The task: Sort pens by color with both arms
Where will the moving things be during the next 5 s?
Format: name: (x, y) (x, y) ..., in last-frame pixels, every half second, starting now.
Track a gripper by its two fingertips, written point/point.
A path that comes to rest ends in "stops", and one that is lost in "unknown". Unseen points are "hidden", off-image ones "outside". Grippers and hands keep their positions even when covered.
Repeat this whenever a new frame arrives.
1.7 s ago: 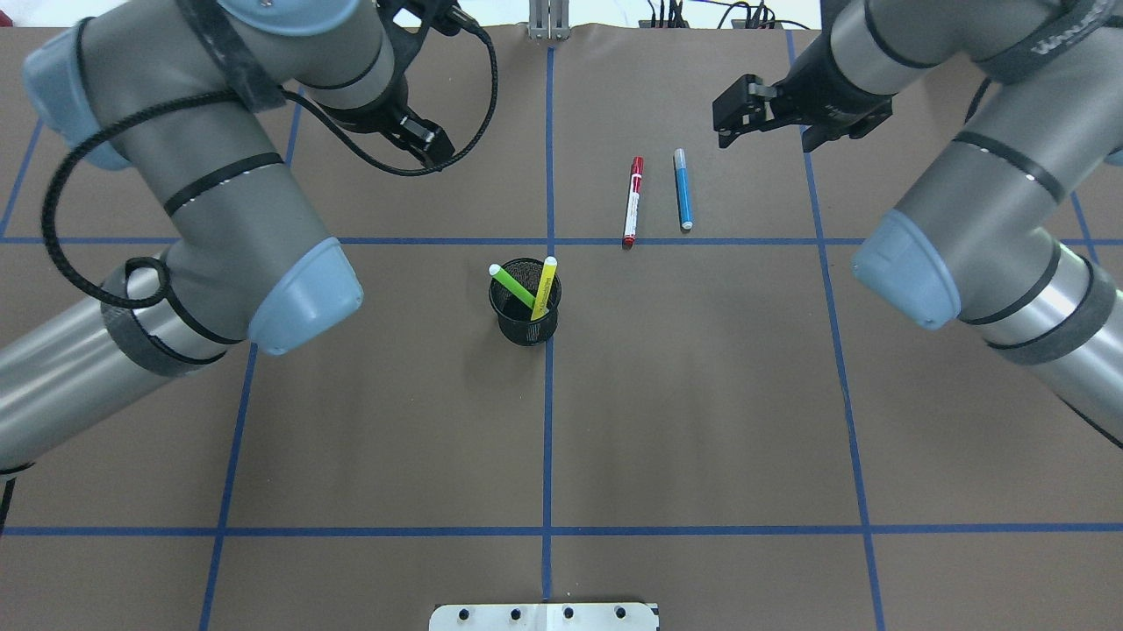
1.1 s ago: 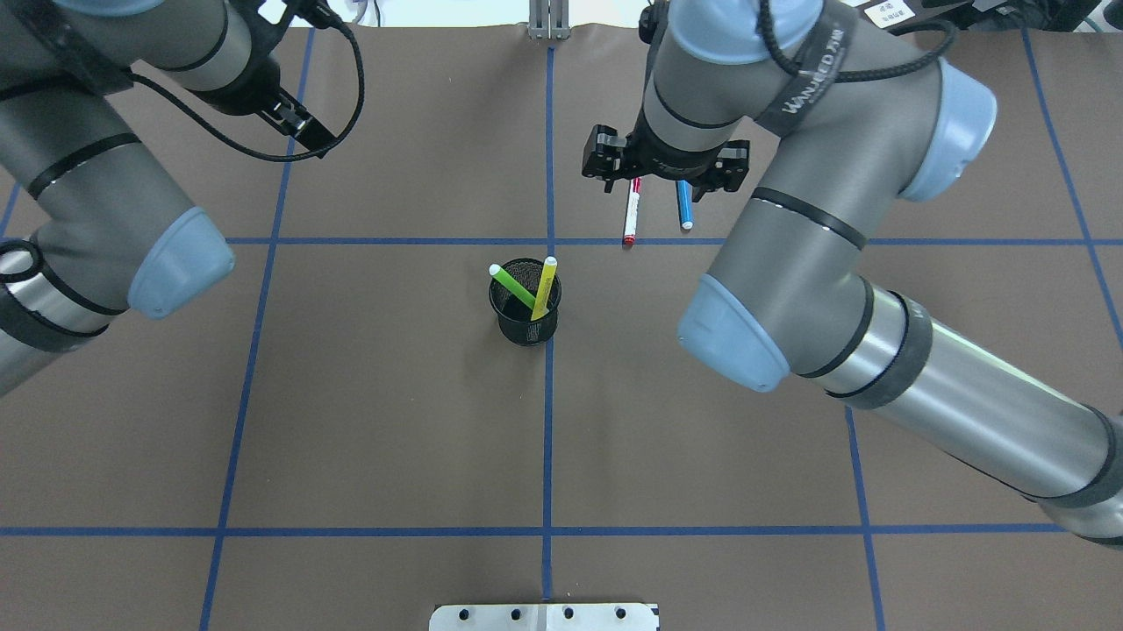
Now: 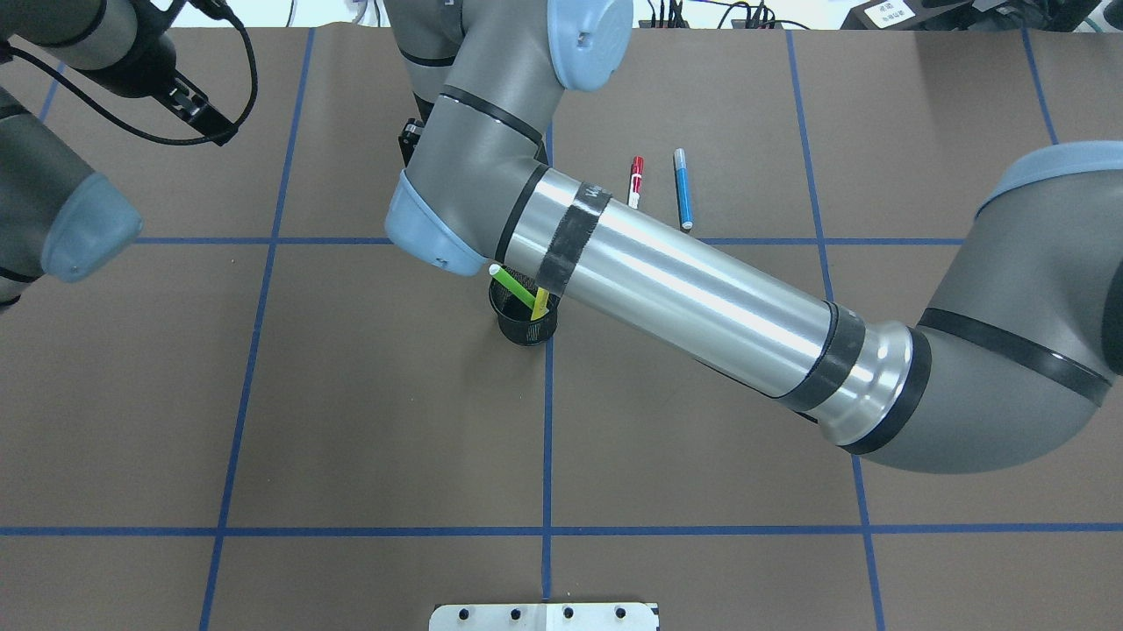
robot's left gripper: (171, 81)/(228, 133) (135, 64)/(189, 118) (132, 67)/(185, 120) (131, 72)/(184, 124) stops
robot's right gripper: (453, 202)/(524, 215) (444, 228)/(504, 240) (458, 240)/(488, 247) (464, 250)/(498, 256) (477, 264)/(512, 268) (485, 265)/(517, 267) (489, 269)/(510, 269) (490, 274)/(511, 275) (494, 276)/(511, 276) (491, 264)/(505, 264) (500, 233)/(514, 234)

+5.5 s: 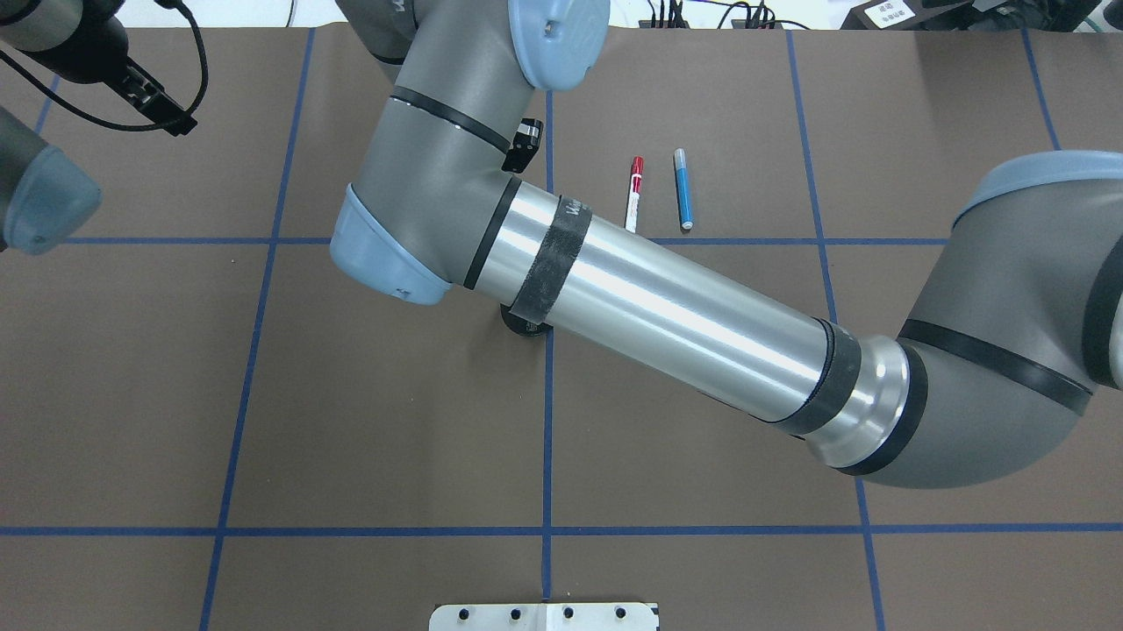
green marker: hidden (544, 124) (553, 127) (563, 130) (572, 136) (579, 184) (581, 200) stops
robot's left gripper: (134, 74)/(188, 125) (131, 75)/(187, 125) (118, 84)/(177, 131) (92, 106)/(155, 149) (87, 110)/(151, 152) (89, 109)/(153, 152) (97, 109)/(166, 144) (171, 119)/(240, 149) (259, 122)/(329, 151) (384, 157)/(455, 183) (474, 179)/(539, 204)
robot's right gripper: (495, 183)/(510, 183) (519, 124)/(534, 124) (550, 95)/(565, 96) (550, 105)/(563, 107) (553, 142)/(566, 143) (532, 139)/(577, 141) (533, 104)/(602, 106) (592, 61)/(666, 60) (681, 34)/(759, 31) (785, 39)/(862, 31) (830, 55)/(908, 46)

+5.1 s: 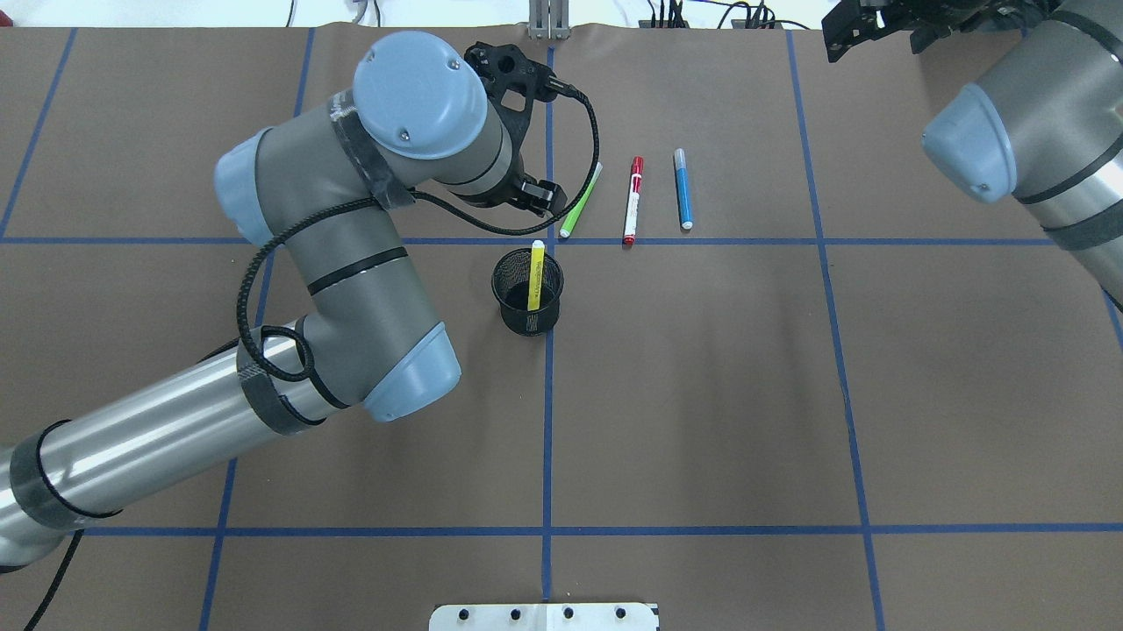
yellow marker: (535, 282) (535, 282) (535, 282) (535, 282) (535, 282) (535, 282) (538, 282) (534, 282) (549, 272) (573, 243) (592, 193)
robot's left gripper: (479, 182)/(542, 207) (508, 209)/(554, 229) (519, 228)/(560, 246) (519, 233)/(559, 249) (518, 235)/(555, 250) (521, 236)/(554, 250) (526, 238)/(551, 248) (537, 239)/(550, 244) (551, 229)/(564, 235) (570, 197)/(585, 202) (588, 136)/(604, 141)
robot's right gripper: (832, 56)/(910, 47) (849, 63)/(926, 53) (859, 73)/(935, 61) stops

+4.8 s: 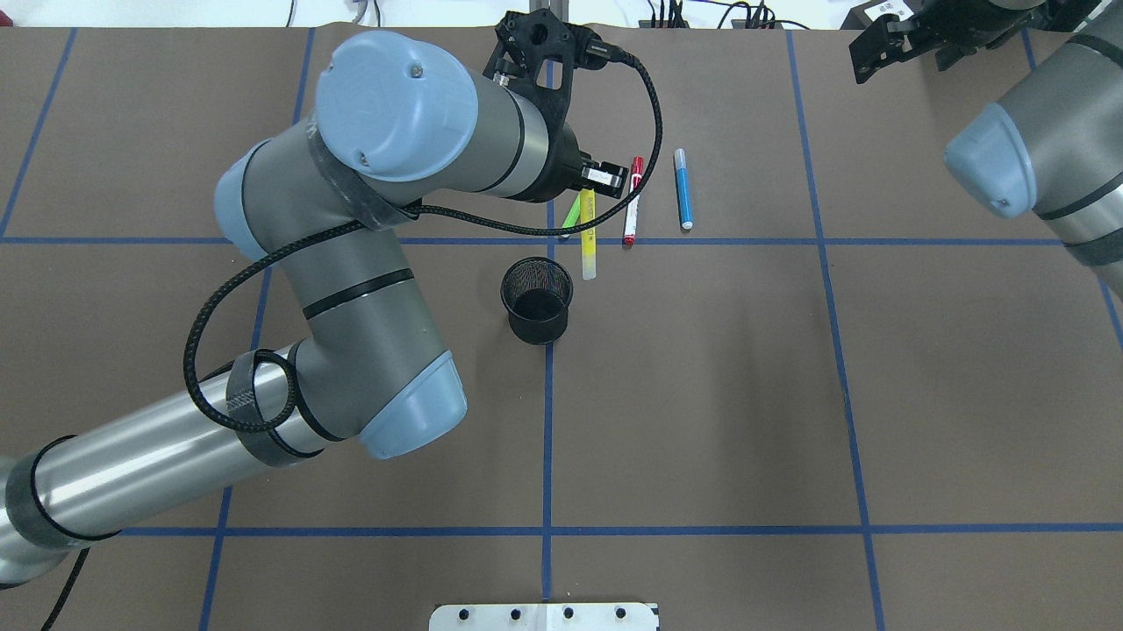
yellow marker: (588, 226) (597, 151) (609, 93) (569, 41) (530, 37) (527, 58) (525, 79) (509, 108) (477, 138) stops
robot's left gripper: (585, 170)/(600, 175) (590, 91)/(605, 95) (600, 33)/(615, 37) outside outside (525, 23)/(537, 29) (541, 53)/(553, 60) (516, 46)/(534, 56) (477, 45)/(535, 77) (485, 45)/(544, 79) (436, 59)/(499, 96)
robot's right gripper: (859, 77)/(935, 64) (862, 82)/(937, 69) (875, 94)/(949, 79) (882, 102)/(955, 88) (882, 102)/(956, 87) (882, 102)/(956, 87) (882, 100)/(955, 86) (881, 99)/(955, 84) (882, 99)/(955, 84) (883, 96)/(957, 81) (909, 76)/(982, 62)

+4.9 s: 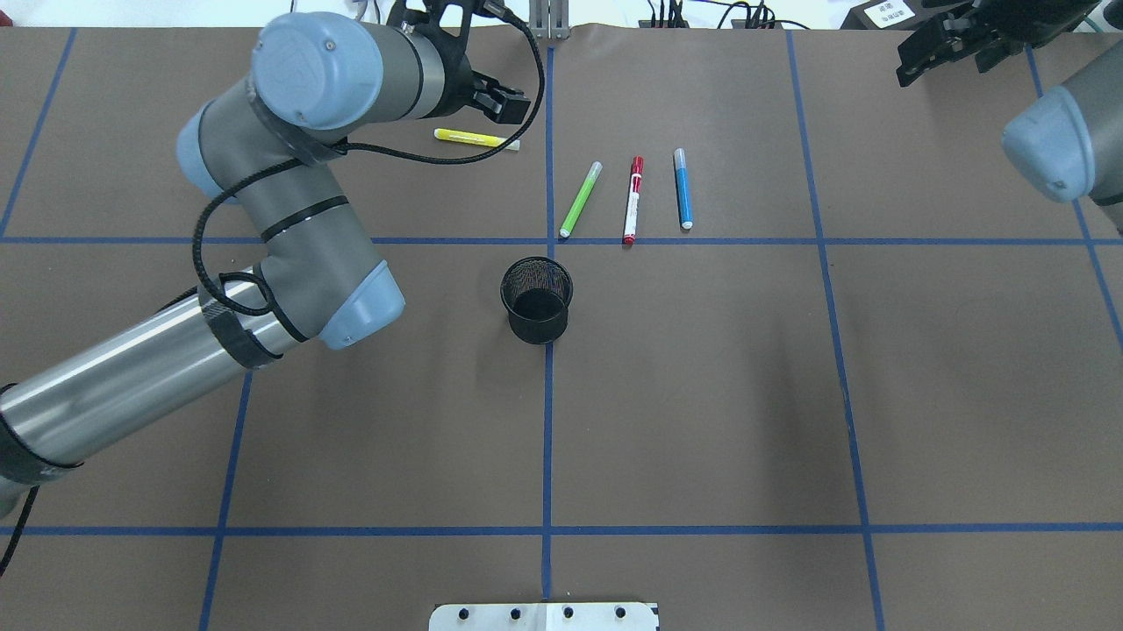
robot's left gripper: (452, 58)/(514, 95) (312, 59)/(379, 96) outside/(168, 44) outside/(0, 40) outside outside outside outside outside outside outside
robot's right gripper: (903, 80)/(976, 66) (976, 67)/(1046, 47) (1093, 97)/outside outside outside outside outside outside outside stops

